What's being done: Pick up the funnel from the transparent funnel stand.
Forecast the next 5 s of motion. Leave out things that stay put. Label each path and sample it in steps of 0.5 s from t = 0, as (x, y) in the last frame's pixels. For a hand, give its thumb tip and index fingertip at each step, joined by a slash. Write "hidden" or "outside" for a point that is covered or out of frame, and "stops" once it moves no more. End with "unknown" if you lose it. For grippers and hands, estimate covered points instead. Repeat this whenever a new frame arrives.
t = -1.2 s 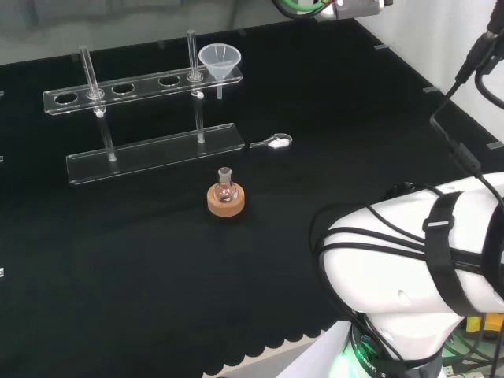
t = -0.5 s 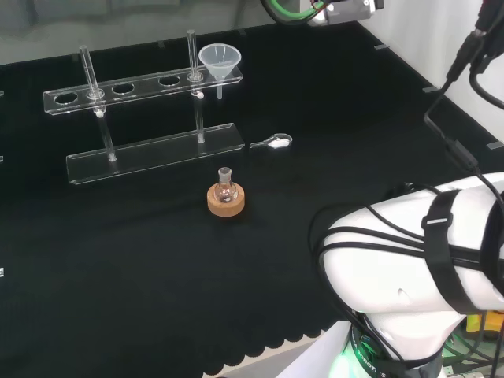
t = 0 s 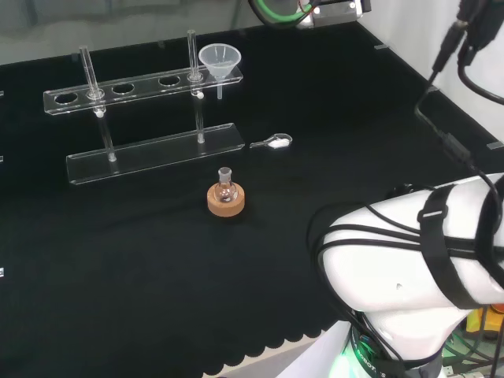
five-fingered robot hand: outside outside (235, 7)/(254, 0) (225, 28)/(240, 3) (214, 46)/(228, 18) (207, 59)/(217, 29) (206, 66)/(212, 39) (208, 70)/(209, 46) (211, 74)/(207, 52) (213, 77)/(209, 51) (217, 81)/(213, 51)

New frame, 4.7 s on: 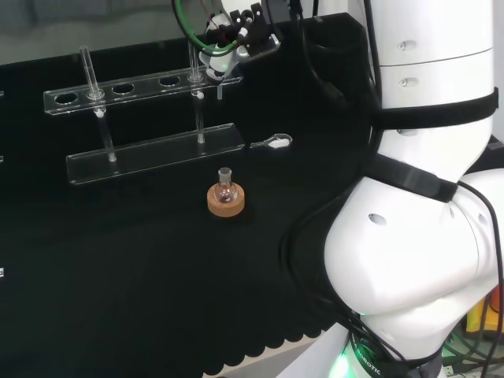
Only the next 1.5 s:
translucent plastic funnel: (220, 63) (220, 65) (222, 60) (222, 43)
five-fingered robot hand: (213, 78)/(209, 50) (218, 81)/(215, 51) (219, 75)/(215, 46) (217, 61)/(214, 30)

